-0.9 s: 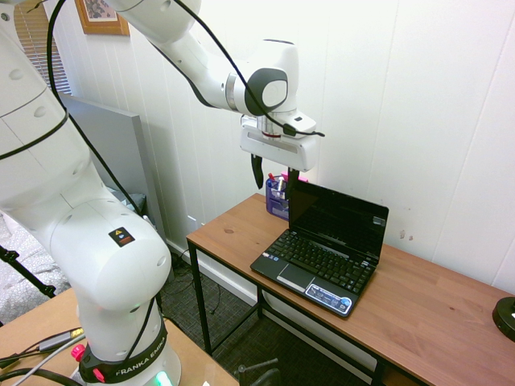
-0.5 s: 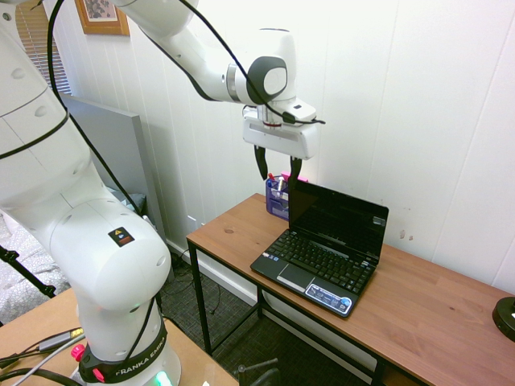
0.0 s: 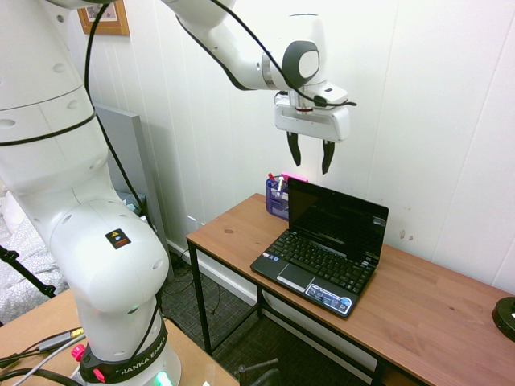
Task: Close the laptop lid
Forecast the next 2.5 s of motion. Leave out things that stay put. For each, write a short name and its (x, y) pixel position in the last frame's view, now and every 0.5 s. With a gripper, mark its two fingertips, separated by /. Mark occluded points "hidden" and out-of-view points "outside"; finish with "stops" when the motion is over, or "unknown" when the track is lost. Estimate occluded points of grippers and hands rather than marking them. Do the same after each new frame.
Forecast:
black laptop lid: (336, 219) (336, 219) (336, 219) (336, 219) (330, 226) (320, 245)
gripper: (326, 171)/(302, 163) (343, 180)/(326, 173) (341, 185)/(333, 182) (332, 194)/(332, 194) (322, 207)/(322, 207) (307, 232)/(307, 232)

